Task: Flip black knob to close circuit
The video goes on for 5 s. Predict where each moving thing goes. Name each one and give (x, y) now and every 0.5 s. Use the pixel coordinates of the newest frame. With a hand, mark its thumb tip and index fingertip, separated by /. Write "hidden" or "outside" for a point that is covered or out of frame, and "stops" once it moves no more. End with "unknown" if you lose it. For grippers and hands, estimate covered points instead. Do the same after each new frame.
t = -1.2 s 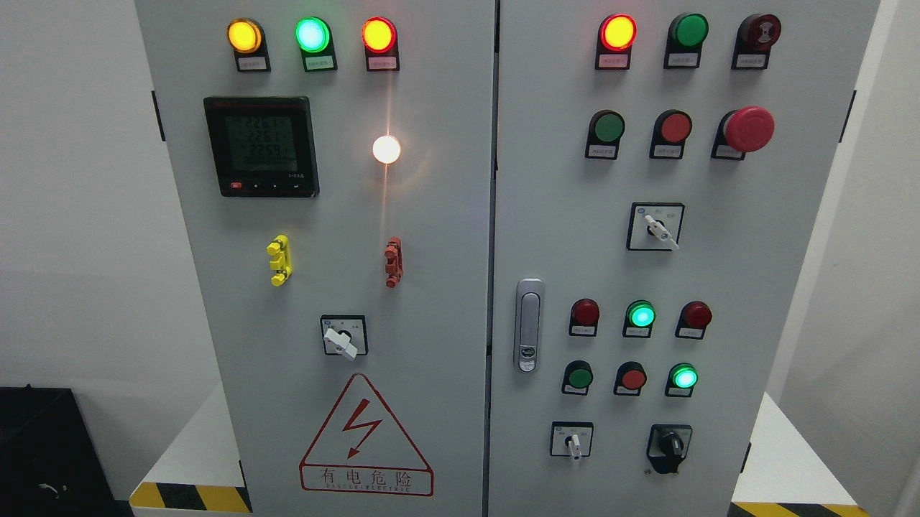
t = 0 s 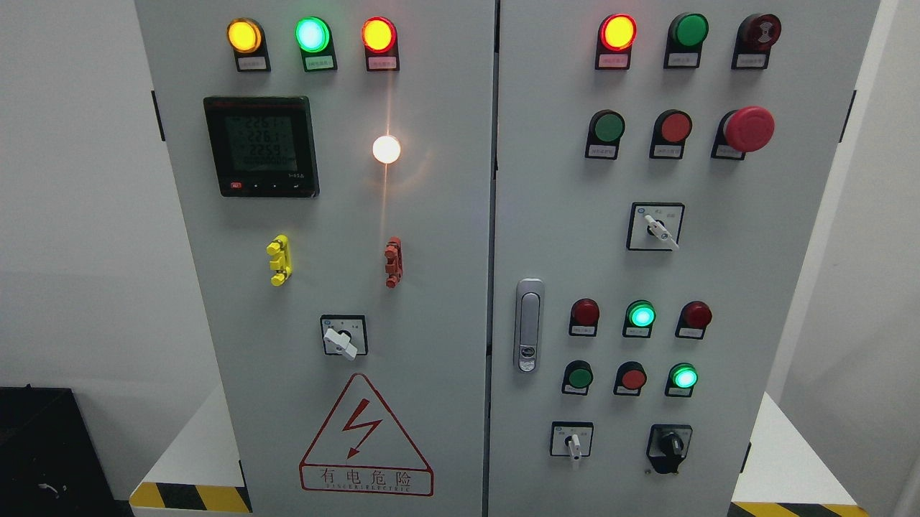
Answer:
right robot hand: outside outside outside outside outside outside (634, 488)/(698, 475) (640, 472)/(705, 460) (648, 464)/(712, 454) (655, 464)/(718, 455) (661, 465)/(724, 455)

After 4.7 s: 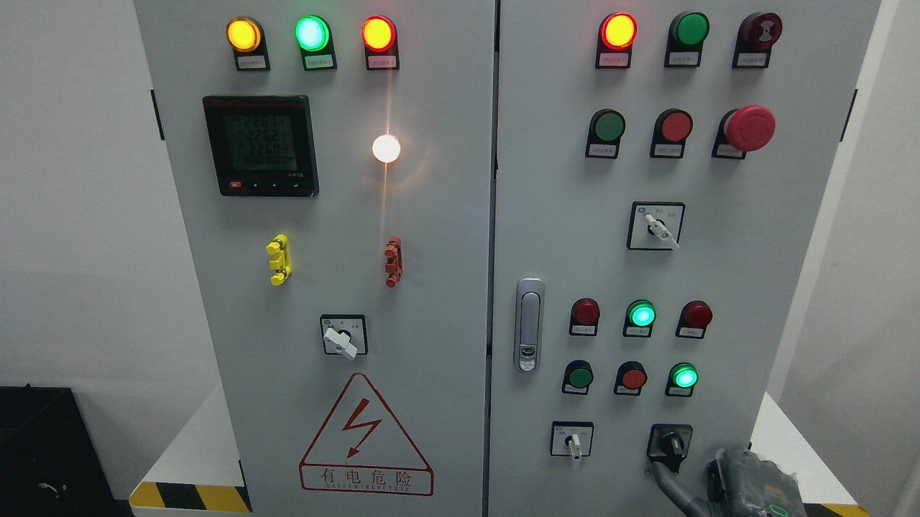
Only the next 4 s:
right robot hand: (657, 464)/(720, 455) (663, 466)/(727, 454) (669, 467)/(733, 453) (673, 467)/(738, 451) (673, 464)/(739, 449) (668, 475)/(729, 464) (662, 488)/(717, 484) (667, 508)/(681, 491) (693, 503)/(708, 492)

